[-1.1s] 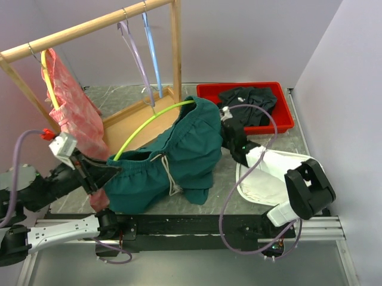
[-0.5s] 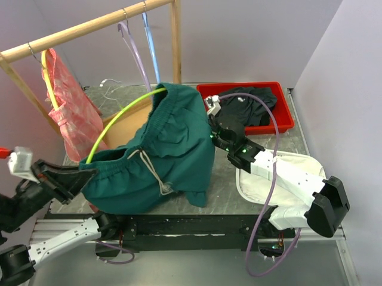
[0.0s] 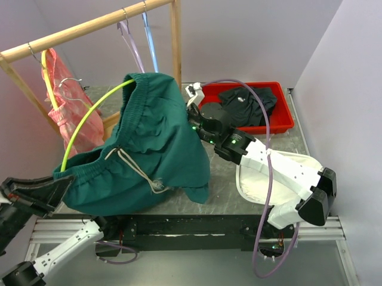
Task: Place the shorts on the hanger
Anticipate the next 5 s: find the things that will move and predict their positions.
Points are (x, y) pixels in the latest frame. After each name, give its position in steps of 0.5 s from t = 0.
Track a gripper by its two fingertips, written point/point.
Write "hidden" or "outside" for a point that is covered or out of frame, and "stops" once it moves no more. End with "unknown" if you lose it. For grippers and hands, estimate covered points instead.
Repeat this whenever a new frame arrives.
dark green drawstring shorts: (142, 153) (121, 154) (114, 151) (111, 147) (111, 141) (115, 133) (115, 127) (112, 124) (113, 123) (111, 123) (106, 122)
lime green hanger: (93, 115) (63, 121) (54, 117) (57, 109) (67, 95) (72, 81) (70, 68) (70, 62) (73, 62) (71, 62) (70, 63)
lavender hanger: (135, 60) (135, 60) (136, 59) (136, 58) (137, 58) (138, 60) (136, 60) (134, 61) (133, 61) (129, 63) (128, 63)
robot's left gripper: (71, 172)/(73, 173) (51, 184)/(53, 185) (50, 183)/(52, 184) (56, 168)/(59, 167) (71, 142)/(74, 141) (73, 124)/(76, 123) (70, 113)/(73, 111) (71, 103)/(74, 101) (75, 103)/(78, 102) (78, 104)/(81, 103) (84, 108)/(87, 106)
robot's right gripper: (151, 124)/(158, 123) (131, 121)/(138, 120) (132, 116)/(141, 115) (139, 113)/(150, 112) (150, 140)/(161, 137) (164, 147)/(175, 144) (166, 149)/(176, 145) (166, 149)/(176, 145) (164, 151)/(175, 147) stops

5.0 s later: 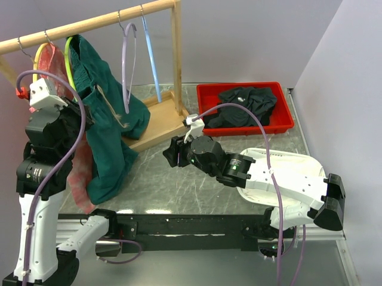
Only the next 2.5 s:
robot's left gripper: (84, 108)/(87, 106) (62, 114)/(88, 102) (74, 102)/(100, 97) (109, 118)/(131, 116) (166, 163)/(187, 168) (173, 164)/(193, 167)
robot's right gripper: (164, 152)/(174, 148) (164, 153)/(176, 149) (179, 143)/(195, 139) (205, 150)/(221, 151) (210, 148)/(228, 151) (214, 149)/(233, 153)

